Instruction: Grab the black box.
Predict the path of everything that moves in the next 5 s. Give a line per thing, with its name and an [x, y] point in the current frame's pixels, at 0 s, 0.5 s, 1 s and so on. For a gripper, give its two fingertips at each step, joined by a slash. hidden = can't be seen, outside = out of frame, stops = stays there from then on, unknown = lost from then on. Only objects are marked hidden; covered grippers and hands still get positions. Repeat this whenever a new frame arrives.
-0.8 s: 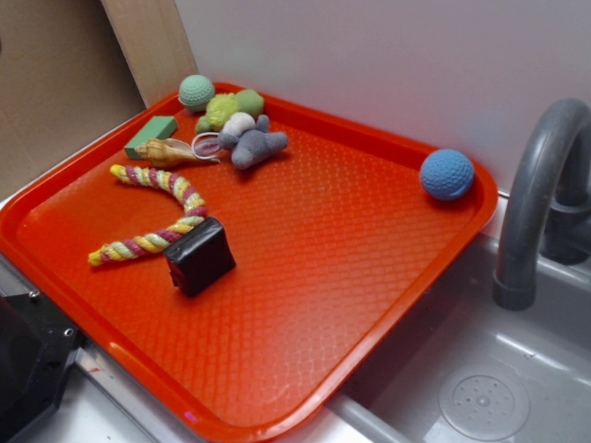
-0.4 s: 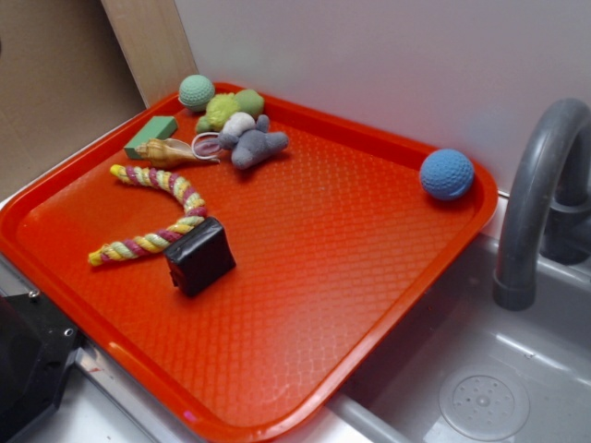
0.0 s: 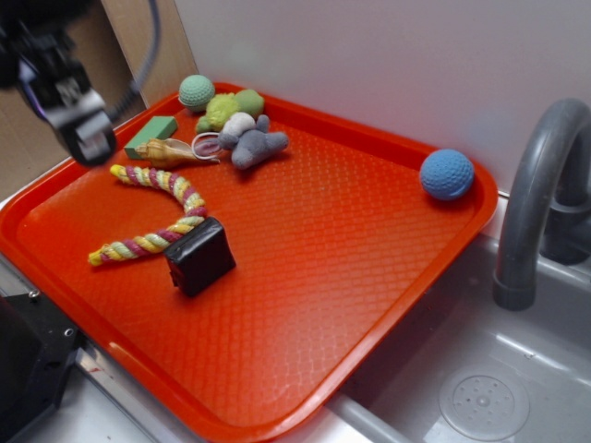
black box: [200, 257] [200, 257] [200, 257] [200, 257] [200, 257] [200, 257] [200, 257] [200, 257] [200, 257] [197, 245] [154, 148]
robot's right gripper: [69, 119]/[103, 150] [154, 218]/[188, 255] [282, 217]/[307, 240] [242, 193]/[266, 216] [118, 109]/[157, 149] [97, 106]/[134, 144] [99, 106]/[135, 144] [178, 182]/[206, 226] [191, 214]/[218, 248] [227, 263]/[248, 293] [196, 234]/[209, 261]

